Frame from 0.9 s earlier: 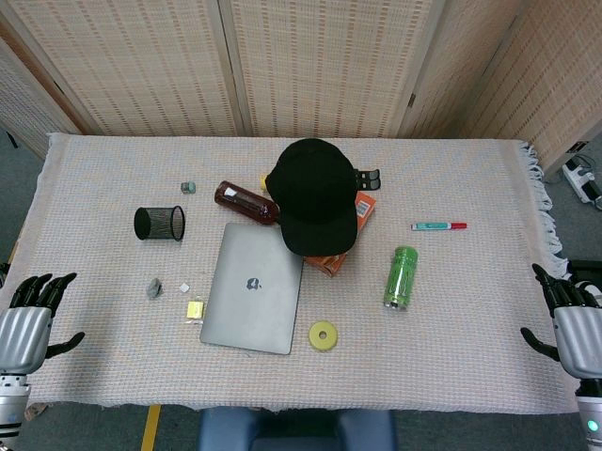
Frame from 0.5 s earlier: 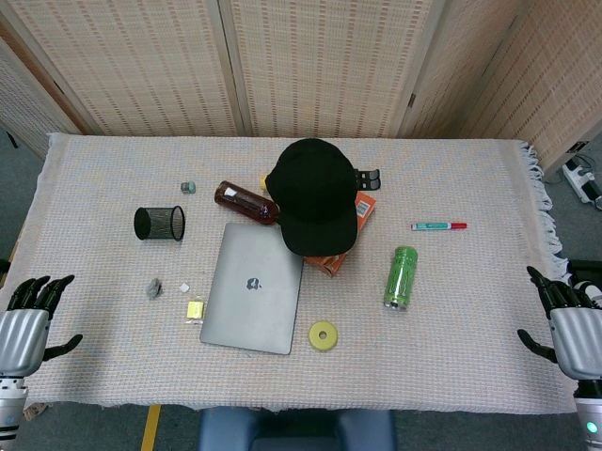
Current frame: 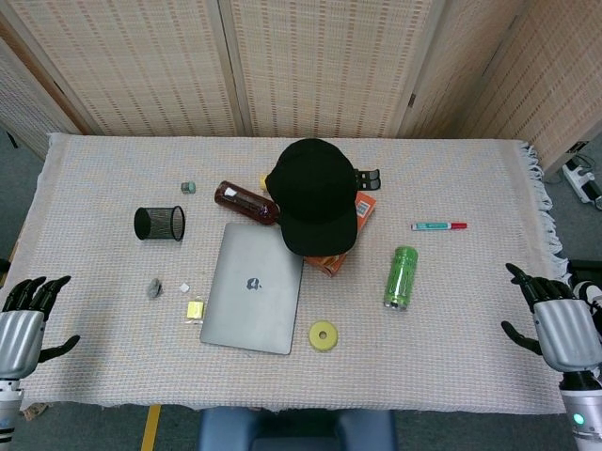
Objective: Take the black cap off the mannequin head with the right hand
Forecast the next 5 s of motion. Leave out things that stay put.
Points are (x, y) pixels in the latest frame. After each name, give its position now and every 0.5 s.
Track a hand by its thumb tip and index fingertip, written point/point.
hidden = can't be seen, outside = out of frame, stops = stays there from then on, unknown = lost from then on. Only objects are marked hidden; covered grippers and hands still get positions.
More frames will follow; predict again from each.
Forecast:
black baseball cap: (314, 196) (314, 196) (314, 196) (314, 196) (312, 197) (314, 193) (317, 169) (341, 130) (401, 149) (436, 177) (446, 201)
right robot hand: (502, 322)/(507, 264) (436, 284)/(429, 241) (374, 263)/(363, 226) (351, 251)/(350, 221) (339, 251)/(338, 221) (344, 242)/(341, 215) (350, 207)/(353, 188) (369, 169)/(377, 149) (424, 184)/(428, 162) (448, 209)/(448, 189) (452, 238)/(452, 212)

